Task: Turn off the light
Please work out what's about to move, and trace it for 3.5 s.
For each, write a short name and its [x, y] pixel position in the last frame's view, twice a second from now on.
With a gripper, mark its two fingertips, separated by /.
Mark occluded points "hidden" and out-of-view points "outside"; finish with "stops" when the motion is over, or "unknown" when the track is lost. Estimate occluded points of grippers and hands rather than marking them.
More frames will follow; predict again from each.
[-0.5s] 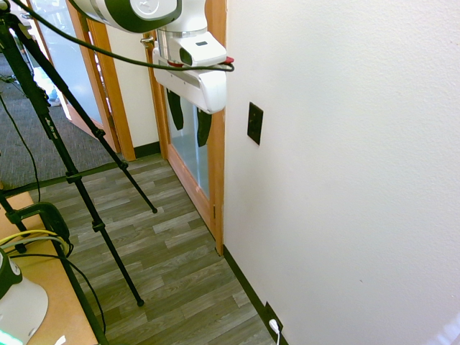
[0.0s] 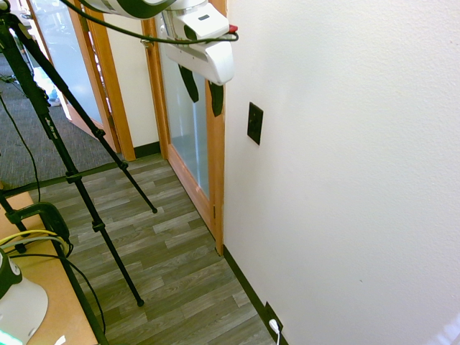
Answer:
gripper: [218, 115]/[199, 103] [235, 111]/[218, 100] [245, 116]/[228, 106] [257, 117]/[242, 108] [254, 116]/[246, 111] [251, 118]/[251, 117] [250, 127]/[250, 127] [249, 120]/[249, 120]

